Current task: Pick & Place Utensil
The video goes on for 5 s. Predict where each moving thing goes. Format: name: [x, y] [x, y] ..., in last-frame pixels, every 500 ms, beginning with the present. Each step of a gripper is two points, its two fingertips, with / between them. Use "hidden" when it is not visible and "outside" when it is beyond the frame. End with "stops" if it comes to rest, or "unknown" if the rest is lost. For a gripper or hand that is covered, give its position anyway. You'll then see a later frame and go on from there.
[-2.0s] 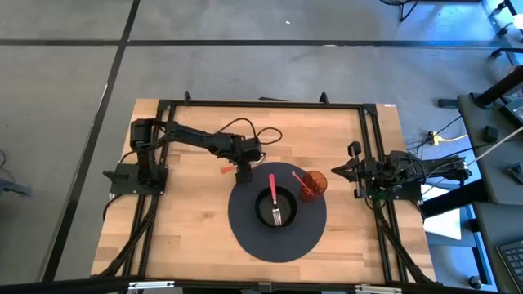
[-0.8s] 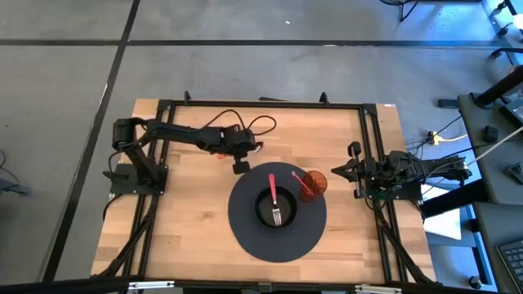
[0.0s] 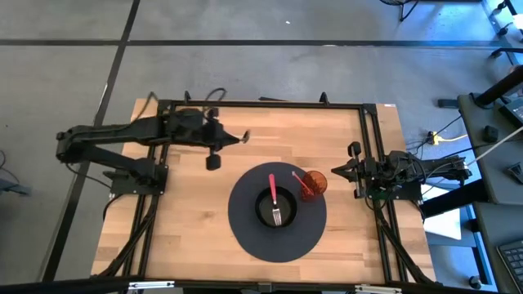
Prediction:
orange-handled spoon: [239, 140] [222, 138] [206, 143] [201, 148] [203, 151] [203, 152] [203, 152] [218, 158] [233, 165] [243, 175] [251, 188]
robot's left gripper: [239, 141]/[239, 141] [221, 141]/[221, 141] [208, 144]/[208, 145] [206, 149]/[206, 150] [207, 154]/[207, 154] [208, 155]/[208, 155] [208, 155]/[208, 155] [210, 153]/[210, 153] [229, 159]/[229, 159] [245, 181]/[245, 181] [256, 192]/[256, 193]

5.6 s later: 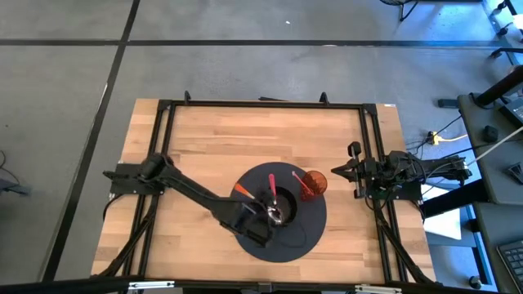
robot's left gripper: [264, 203]/[263, 203] [270, 197]/[270, 197] [269, 200]/[269, 201] [268, 203]/[268, 203] [272, 204]/[270, 206] [257, 194]/[256, 194] [250, 178]/[249, 178] [227, 166]/[227, 166] [216, 164]/[216, 164] [205, 165]/[205, 165] [204, 168]/[204, 169]

